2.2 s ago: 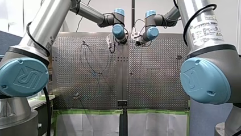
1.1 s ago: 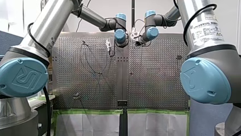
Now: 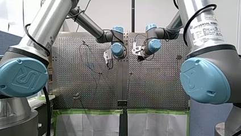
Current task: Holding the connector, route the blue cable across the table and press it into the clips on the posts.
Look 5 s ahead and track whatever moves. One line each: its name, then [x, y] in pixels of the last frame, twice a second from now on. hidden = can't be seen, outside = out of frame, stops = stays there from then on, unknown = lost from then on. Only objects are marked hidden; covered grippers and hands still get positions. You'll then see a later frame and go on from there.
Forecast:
robot's left gripper: [122, 54] [123, 61] [123, 72] [122, 80] [125, 81] [125, 80] [127, 77] [126, 72] [124, 72] [124, 75] [125, 75]
robot's right gripper: [139, 58] [140, 64] [141, 68] [142, 72] [143, 74] [143, 74] [145, 72] [147, 73] [149, 72] [150, 70] [151, 70]

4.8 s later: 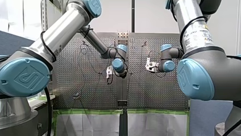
robot's left gripper: [125, 74] [129, 74] [137, 70] [140, 76] [142, 71] [142, 69] [141, 74] [142, 74] [141, 73] [142, 67] [141, 61]
robot's right gripper: [151, 70] [151, 70] [152, 70] [154, 70] [154, 70] [154, 70] [155, 70] [155, 70] [154, 69] [153, 60] [154, 49]

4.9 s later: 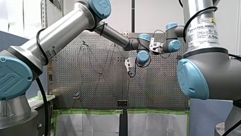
robot's left gripper: [141, 62] [140, 48] [135, 38] [140, 43] [140, 47] [144, 49] [140, 48] [138, 47] [137, 51] [136, 50] [140, 45]
robot's right gripper: [154, 51] [153, 40] [151, 41] stops

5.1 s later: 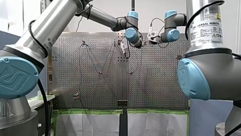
robot's left gripper: [140, 44] [136, 38] [135, 30] [131, 36] [134, 54] [128, 72] [122, 86] [120, 90] stops

